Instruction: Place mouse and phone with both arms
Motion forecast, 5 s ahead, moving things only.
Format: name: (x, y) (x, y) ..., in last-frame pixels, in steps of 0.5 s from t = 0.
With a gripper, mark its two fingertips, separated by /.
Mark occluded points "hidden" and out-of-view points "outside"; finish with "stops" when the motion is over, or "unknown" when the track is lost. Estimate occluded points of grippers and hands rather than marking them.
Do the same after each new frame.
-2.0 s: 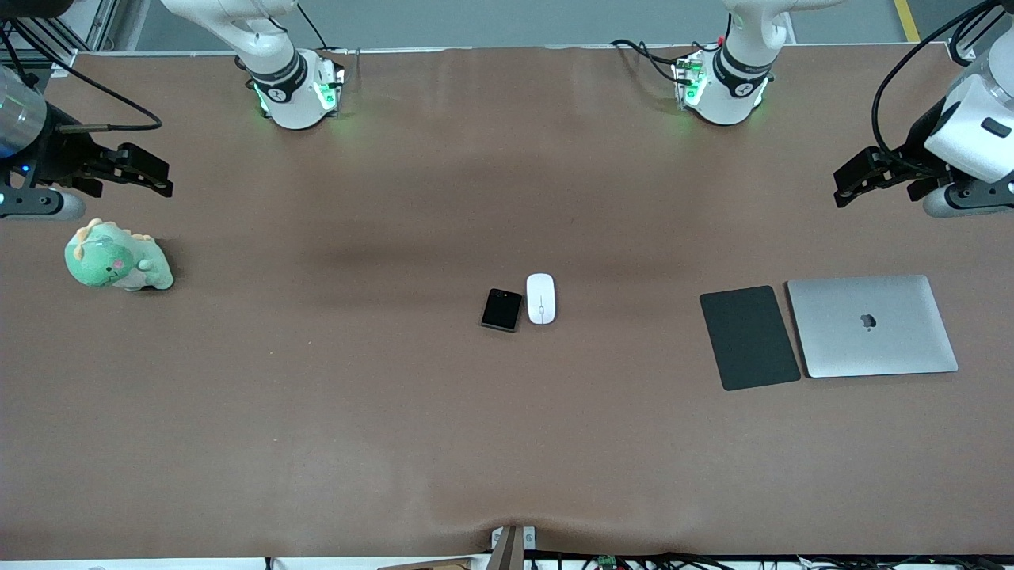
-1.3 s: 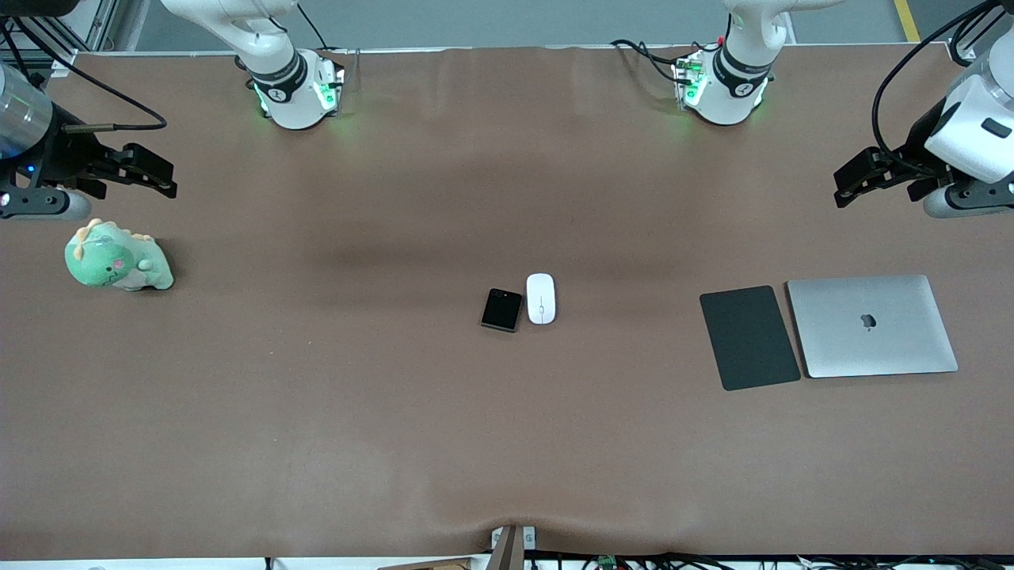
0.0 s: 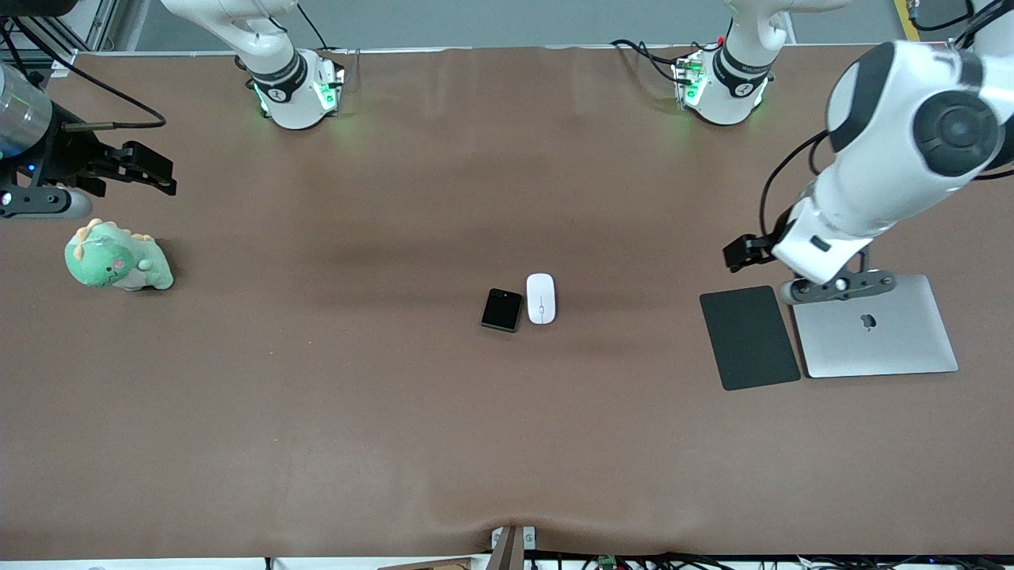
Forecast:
robot's left gripper: (734, 267)/(790, 260) (656, 283)/(705, 275) (567, 296)/(610, 288) (523, 296)/(562, 289) (519, 298)/(556, 292) (520, 296)/(553, 292) (524, 299)/(557, 295) (525, 298)/(557, 294) (530, 300)/(556, 298) (532, 305)/(559, 303) (583, 317)/(614, 314)
robot's right gripper: (108, 191)/(173, 189) (110, 191)/(174, 189) (110, 191)/(174, 189) (110, 191)/(175, 189) (138, 199)/(202, 197) (236, 232)/(295, 232) (334, 272)/(385, 269) (388, 294)/(436, 290) (388, 301)/(435, 299) (397, 310)/(442, 312) (410, 321)/(453, 326)

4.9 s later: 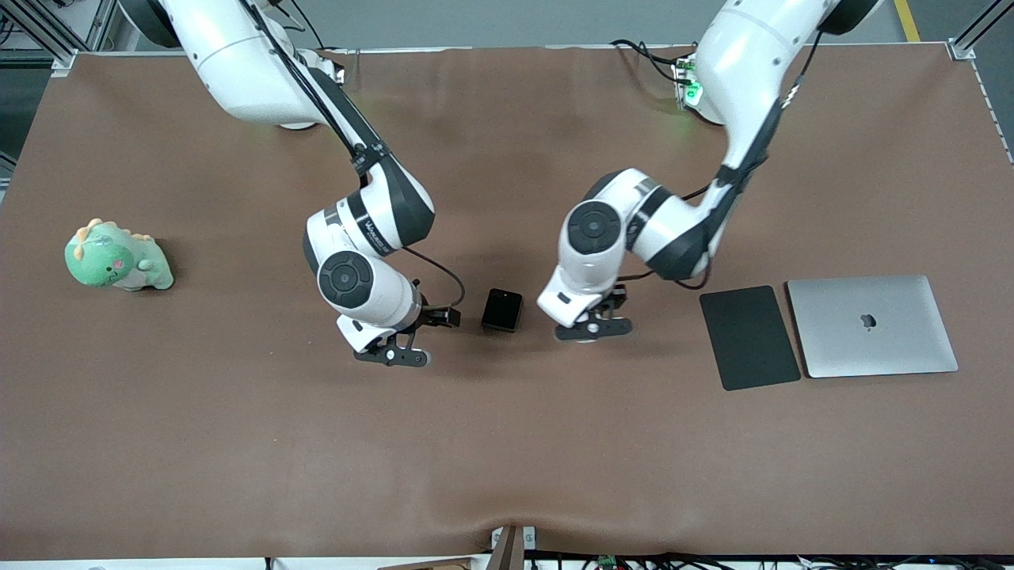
small black phone: (502, 310) (502, 310) (502, 310) (502, 310) (502, 310) (502, 310) (502, 310) (501, 309) (476, 313) (404, 317) (324, 302)
robot's left gripper: (568, 315)/(597, 312) (647, 322)/(680, 317) (710, 328)/(743, 325) (736, 329)/(766, 325) (733, 338)/(761, 333) (730, 339)/(756, 335) (728, 341)/(755, 336) (732, 341)/(758, 336) (732, 341)/(759, 336) (738, 342)/(765, 338) (734, 345)/(771, 340)
robot's right gripper: (406, 319)/(449, 323) (442, 317)/(483, 323) (462, 321)/(503, 324) (472, 319)/(512, 325) (473, 321)/(513, 329) (478, 323)/(517, 332) (476, 325)/(515, 333) (481, 323)/(513, 329) (460, 327)/(494, 332) (382, 341)/(419, 345) (304, 327)/(342, 326)

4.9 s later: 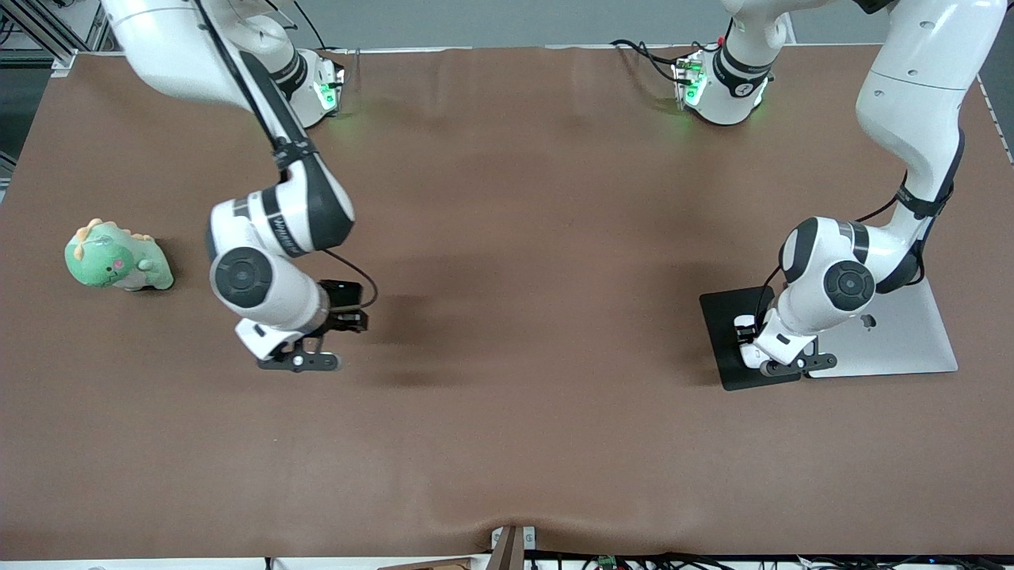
small black phone: (339, 302) (258, 298) (219, 281) (201, 278) stops
robot's left gripper: (735, 344)/(768, 339) (745, 348)/(789, 342) (809, 325)/(863, 311) (846, 285)/(908, 273) (868, 247)/(936, 243) (847, 200)/(917, 198) (846, 200)/(916, 198) (853, 198)/(923, 195) stops
robot's right gripper: (319, 328)/(357, 328) (240, 326)/(278, 322) (199, 308)/(234, 303) (181, 299)/(214, 296) (182, 300)/(212, 298) (181, 299)/(215, 297) (179, 306)/(217, 302) (184, 311)/(227, 303) (151, 276)/(202, 270) (116, 235)/(172, 228) (108, 192)/(167, 186)

